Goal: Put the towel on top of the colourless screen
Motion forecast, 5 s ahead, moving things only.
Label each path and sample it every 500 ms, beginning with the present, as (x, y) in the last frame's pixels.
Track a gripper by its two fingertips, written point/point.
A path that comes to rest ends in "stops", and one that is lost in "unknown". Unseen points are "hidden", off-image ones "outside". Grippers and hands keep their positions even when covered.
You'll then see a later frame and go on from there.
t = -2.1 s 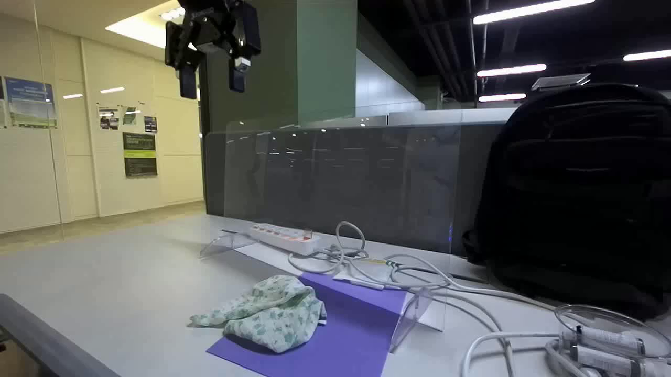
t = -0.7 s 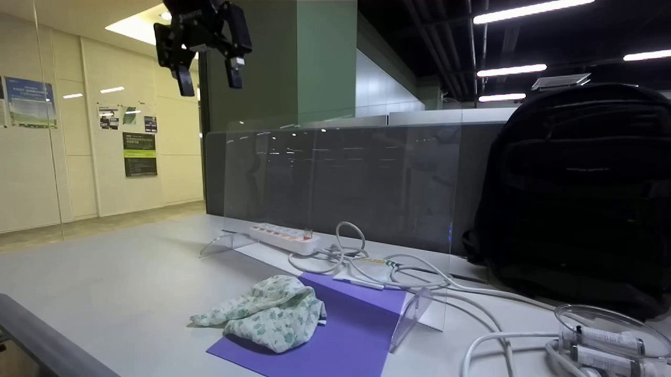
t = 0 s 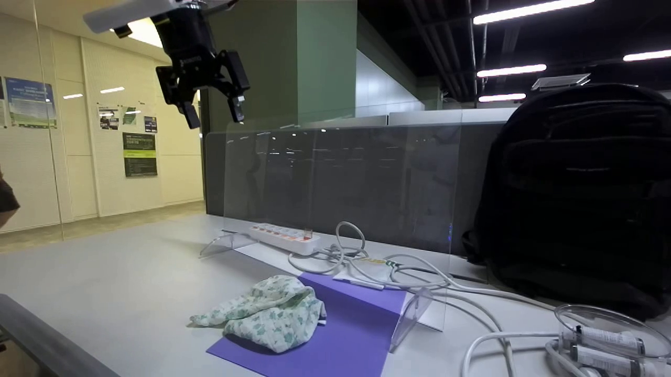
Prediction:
white towel with green pattern: (268, 313) (268, 313) (268, 313) (268, 313) (268, 313) (268, 313) (268, 313) (268, 312) (268, 310) (267, 308) (262, 287)
gripper: (238, 120)/(198, 127) (237, 117)/(196, 124) (245, 131)/(204, 137) (282, 191)/(242, 193) (299, 232)/(259, 228) (298, 236)/(258, 234) (301, 263)/(263, 258) (311, 290)/(276, 282) (306, 305)/(284, 298) (294, 298)/(290, 296) (279, 277)/(278, 277)

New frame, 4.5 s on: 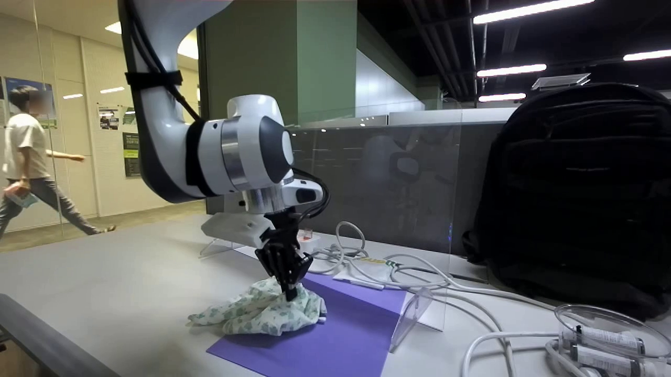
white towel with green pattern: (267, 308) (262, 286) (257, 264) (262, 237) (264, 208) (265, 160) (275, 107) (283, 91) (284, 91) stops
gripper: (293, 297)/(290, 296) (278, 274)/(277, 274) (266, 219)/(265, 219) (271, 180)/(270, 180) (272, 173)/(271, 173) (265, 125)/(264, 126) (279, 62)/(278, 62) (287, 47)/(286, 47) (290, 51)/(289, 52) stops

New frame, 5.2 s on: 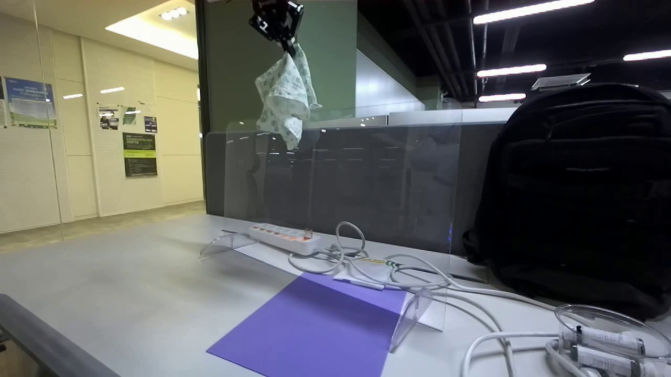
white towel with green pattern: (286, 96) (290, 111) (293, 123) (294, 125) (266, 247) (256, 288) stops
gripper: (292, 56)/(291, 56) (302, 79)/(301, 79) (307, 85)/(304, 85) (317, 88)/(298, 90) (318, 85)/(295, 87) (291, 100)/(282, 100) (291, 98)/(271, 99) (270, 118)/(236, 118) (245, 150)/(209, 147) (247, 151)/(210, 149) (265, 175)/(230, 172)

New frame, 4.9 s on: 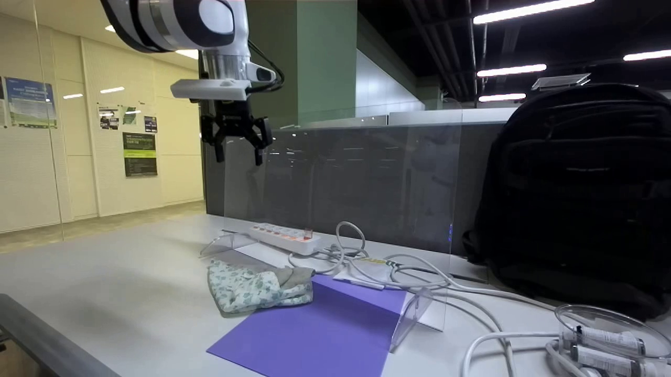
white towel with green pattern: (256, 287) (256, 287) (256, 287) (256, 287) (256, 287) (256, 287) (256, 287) (247, 277) (238, 265) (228, 253) (231, 234)
gripper: (258, 165)/(223, 162) (277, 205)/(242, 202) (286, 228)/(249, 226) (277, 240)/(239, 239) (271, 266)/(231, 267) (272, 277)/(244, 278) (263, 277)/(256, 278) (255, 277)/(255, 277) (231, 249)/(231, 249) (210, 195)/(210, 195) (212, 188)/(211, 188)

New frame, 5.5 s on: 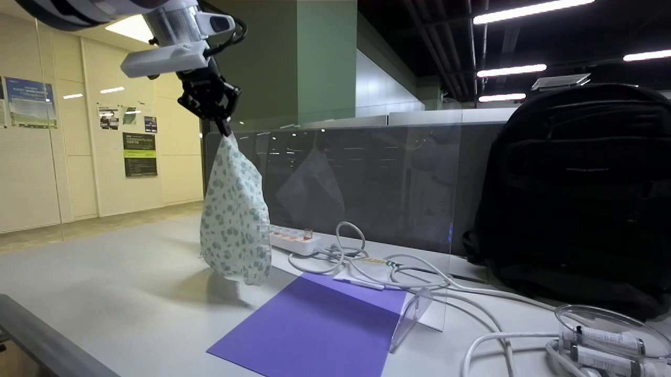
white towel with green pattern: (235, 215) (241, 150) (268, 92) (278, 94) (285, 95) (299, 114) (296, 118) (308, 132) (306, 144) (305, 147) (304, 150)
gripper: (227, 134)/(227, 134) (241, 62)/(241, 62) outside/(263, 0) (269, 0)/(269, 0) (293, 4)/(292, 4) (297, 34)/(297, 34) (314, 38)/(314, 38) (316, 61)/(316, 61) (314, 75)/(314, 75) (319, 79)/(319, 79) (322, 89)/(322, 89)

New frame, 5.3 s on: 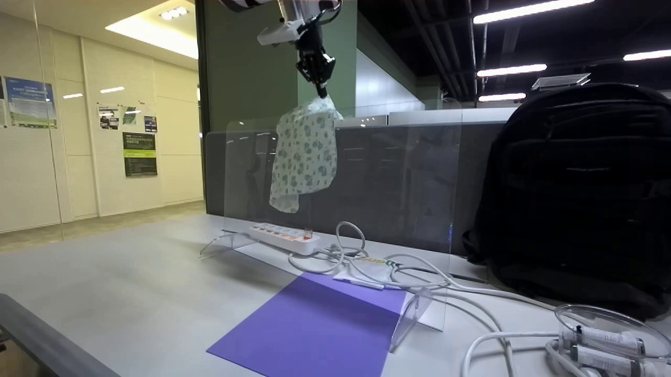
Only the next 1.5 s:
gripper: (324, 97)/(324, 97) (331, 101)/(330, 101) (338, 102)/(332, 101) (336, 93)/(320, 92)

